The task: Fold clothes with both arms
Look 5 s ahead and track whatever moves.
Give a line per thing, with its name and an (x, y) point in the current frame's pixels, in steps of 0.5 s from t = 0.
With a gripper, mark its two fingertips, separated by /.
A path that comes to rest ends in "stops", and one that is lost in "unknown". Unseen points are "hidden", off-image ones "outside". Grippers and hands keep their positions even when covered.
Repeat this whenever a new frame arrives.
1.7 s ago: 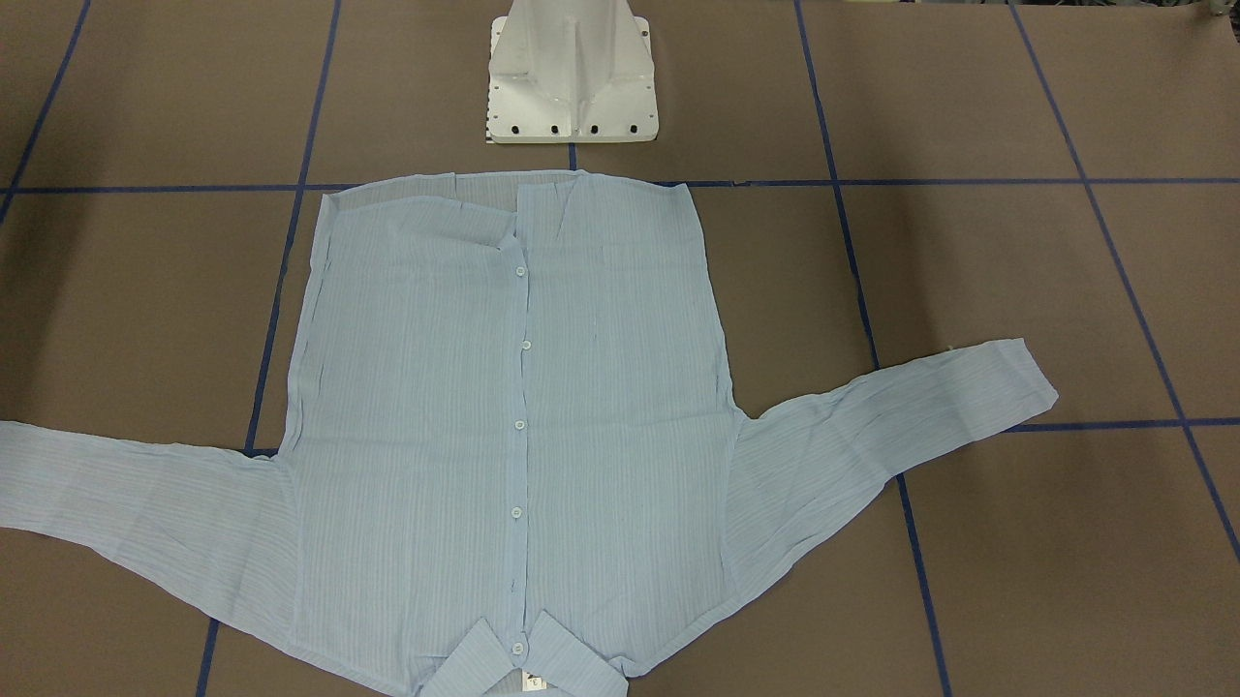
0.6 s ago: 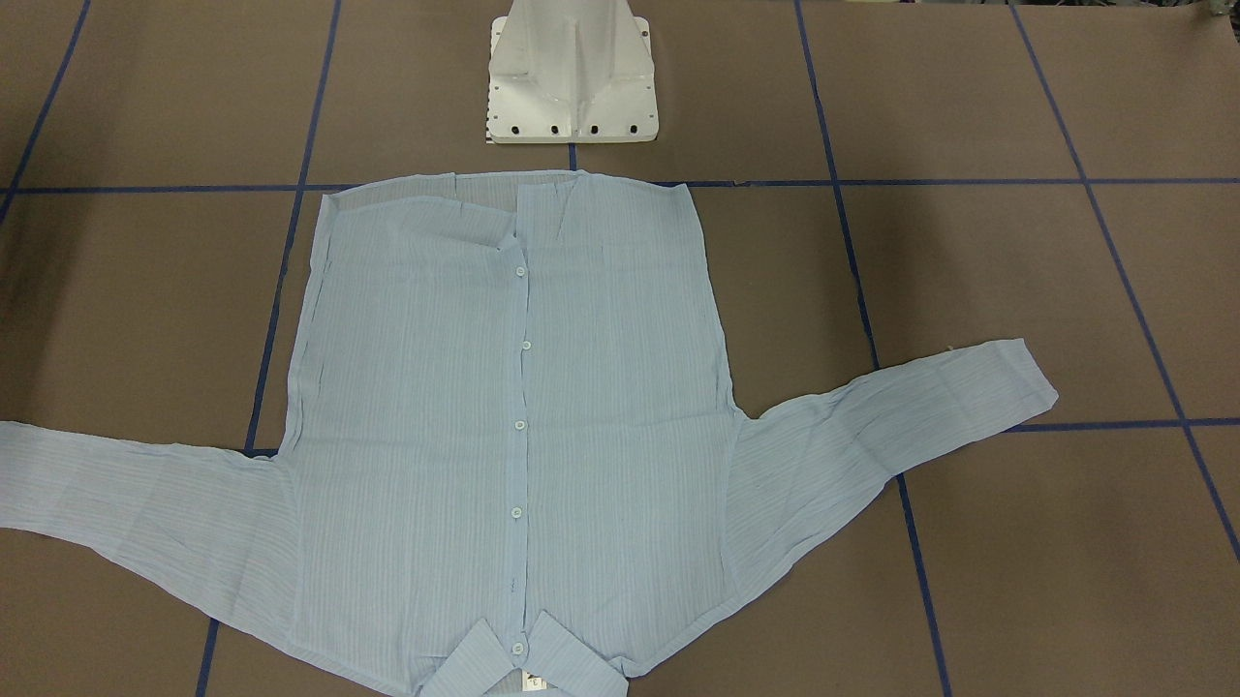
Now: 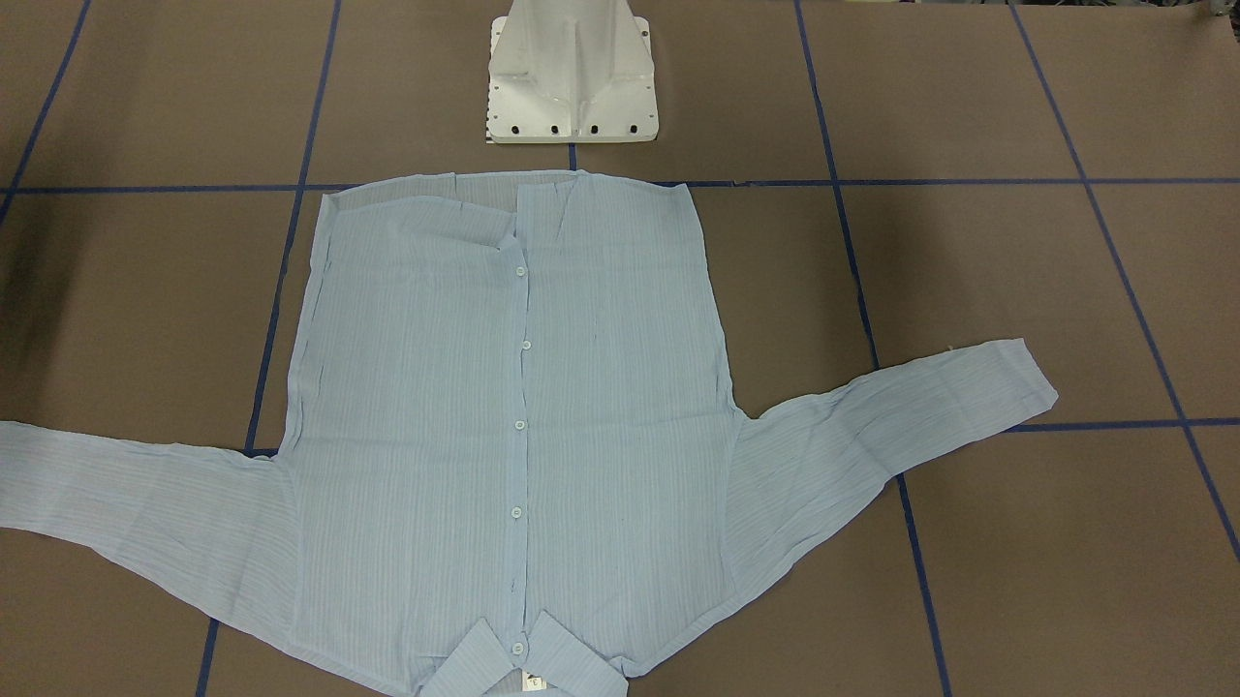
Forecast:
light blue button-up shirt: (519, 445) (519, 445) (519, 445) (519, 445) (519, 445) (519, 445) (519, 445) (526, 444) (548, 438) stops
robot's right gripper: outside outside outside outside outside outside outside (82, 431)/(80, 432) (361, 403)/(359, 404) (542, 438)/(540, 439) (615, 439)/(603, 444)

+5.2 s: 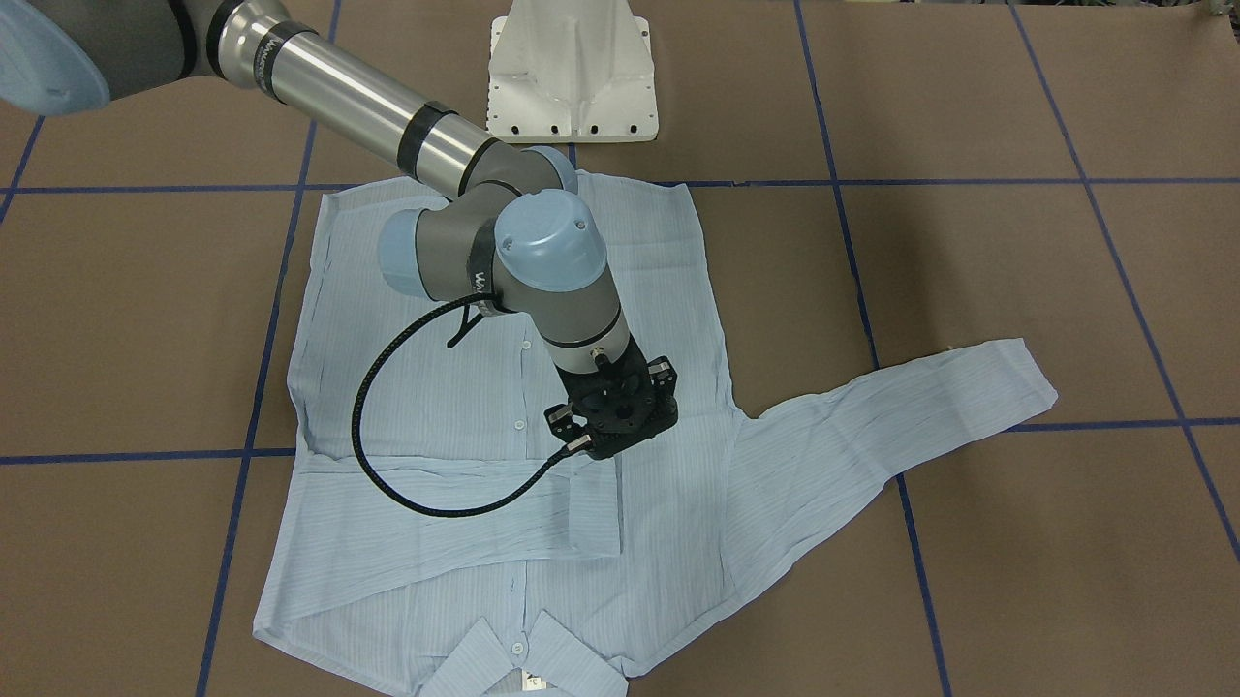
robot's left gripper: outside (1238, 380)/(1161, 361) (1148, 390)/(1077, 375) (1145, 392)/(1074, 376) (1145, 391)/(1074, 376) (1146, 390)/(1076, 375) (1147, 390)/(1077, 375) (1132, 380)/(1064, 374) (1046, 340)/(993, 350) (1038, 330)/(996, 344) (1041, 330)/(1006, 343)
robot's right gripper: (642, 434)/(609, 450) (677, 416)/(608, 444) (626, 442)/(556, 462) (620, 466)/(549, 475) (638, 457)/(569, 466) (693, 443)/(623, 457) (758, 428)/(687, 449) (759, 401)/(681, 414) (656, 409)/(571, 415) (546, 416)/(459, 426) (533, 416)/(446, 426)

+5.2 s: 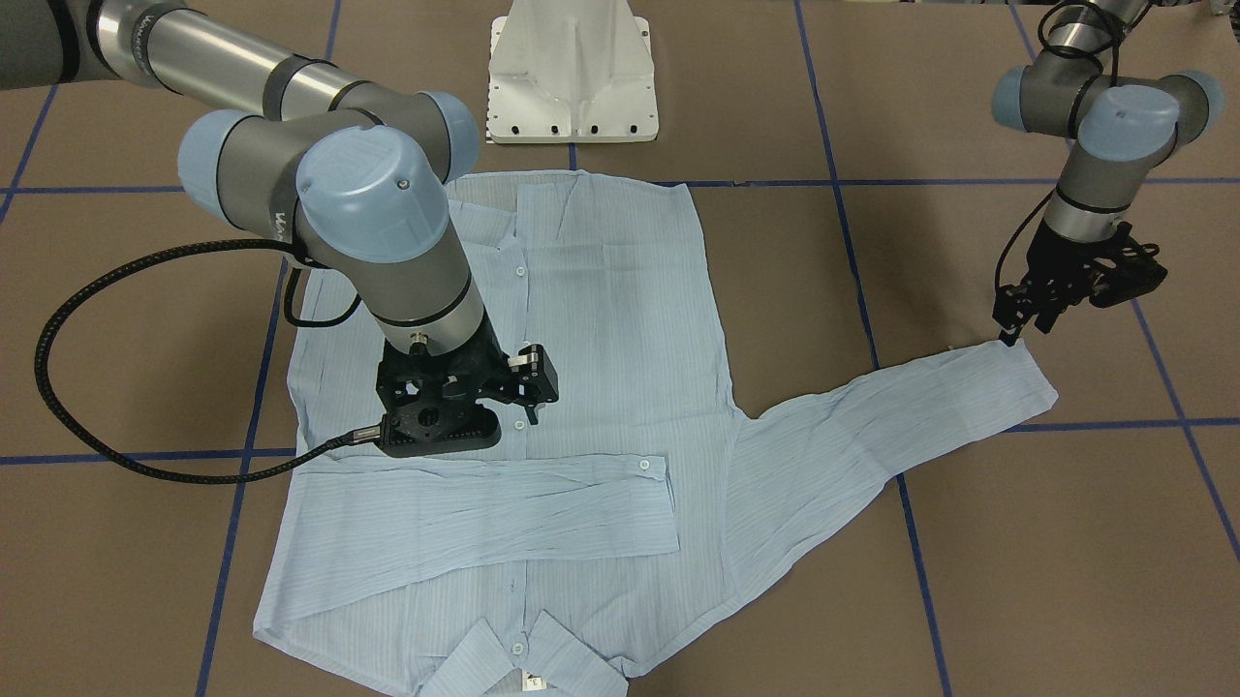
light blue button-up shirt: (554, 438) (554, 438) (554, 438) (554, 438) (554, 438) (552, 437) (545, 436) (537, 435) (529, 433) (518, 430) (510, 428)
robot's left gripper: (1039, 332)/(1005, 344) (1036, 335)/(1004, 346) (1032, 336)/(1000, 347) (1028, 338)/(1001, 348) (1022, 342)/(1003, 348) (1010, 345)/(1010, 346) (983, 342)/(982, 342) (874, 367)/(873, 367) (656, 374)/(656, 374) (509, 390)/(509, 390) (451, 390)/(450, 390)
robot's right gripper: (532, 417)/(445, 427) (530, 419)/(444, 428) (524, 420)/(439, 429) (523, 420)/(438, 429) (521, 419)/(436, 428) (519, 418)/(434, 427) (440, 400)/(357, 408) (278, 392)/(192, 404) (133, 376)/(43, 393) (100, 370)/(10, 388) (99, 371)/(9, 389)

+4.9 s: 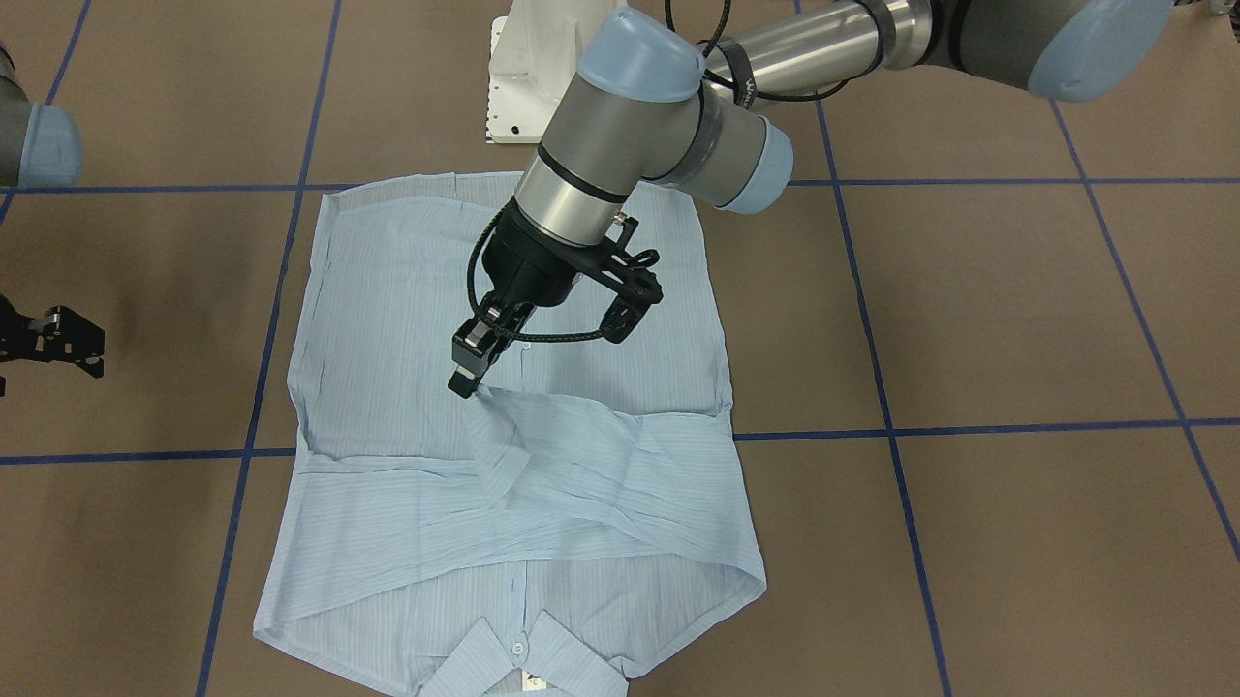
robot's left gripper: (464, 392)/(464, 392) (425, 394)/(424, 394) (412, 391)/(411, 392) (402, 338)/(361, 352) (427, 329)/(367, 341) (551, 272)/(492, 275) (641, 227)/(584, 223) (664, 216)/(608, 210) stops
robot's right gripper: (99, 371)/(9, 389) (97, 373)/(8, 390) (99, 374)/(9, 391) (106, 374)/(17, 392) (131, 369)/(49, 386) (202, 326)/(133, 339) (305, 259)/(243, 265) (353, 225)/(293, 228) (361, 211)/(303, 213) (352, 214)/(316, 215) (329, 216)/(328, 216)

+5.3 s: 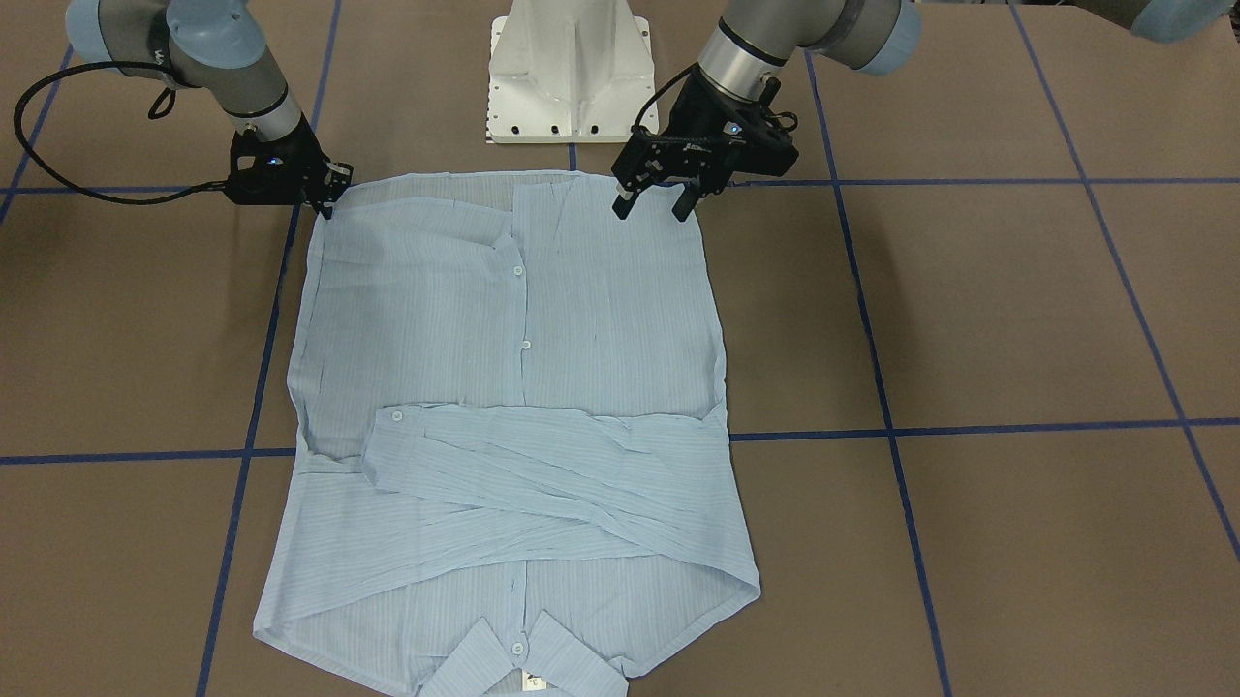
light blue button-up shirt: (510, 428) (510, 428) (510, 428) (510, 428) (510, 428) (510, 428) (510, 428) (510, 428) (510, 432) (510, 454) (510, 479)
robot's left gripper: (676, 220)/(621, 217) (707, 197)/(654, 203) (700, 178)/(653, 186) (689, 190)/(649, 198) (693, 195)/(663, 202) (688, 197)/(670, 202) (678, 197)/(672, 198) (667, 186)/(667, 186) (677, 204)/(677, 204) (698, 219)/(698, 220) (705, 261)/(705, 261)
robot's right gripper: (328, 215)/(327, 215) (333, 213)/(333, 213) (334, 214)/(334, 214) (332, 215)/(332, 215) (332, 215)/(331, 215) (331, 216)/(331, 216) (327, 218)/(327, 218) (318, 226)/(318, 226) (309, 240)/(309, 240) (275, 273)/(274, 273) (291, 343)/(290, 343)

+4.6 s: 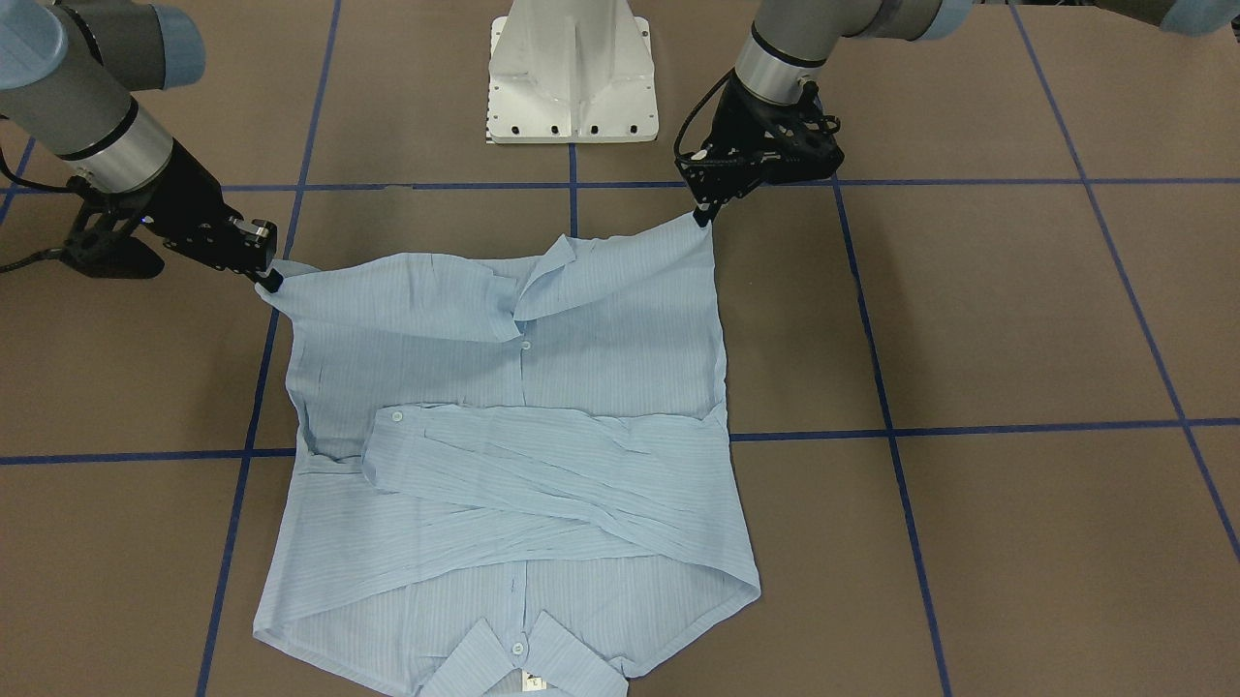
light blue button-up shirt: (510, 459) (510, 485) (509, 499) (508, 513) (508, 522) stops
robot's left gripper: (700, 222)/(700, 222) (704, 282)/(704, 282) (740, 381)/(740, 381) (723, 451)/(723, 451) (749, 486)/(749, 486) (745, 507)/(745, 507) (750, 513)/(750, 513) (750, 514)/(745, 517) (784, 500)/(734, 529) stops
robot's right gripper: (278, 286)/(277, 286) (289, 362)/(288, 362) (245, 449)/(245, 449) (253, 504)/(252, 504) (263, 537)/(262, 537) (252, 564)/(251, 564) (255, 582)/(254, 582) (273, 588)/(257, 582) (299, 579)/(234, 558) (323, 466)/(257, 455) (332, 416)/(269, 408)

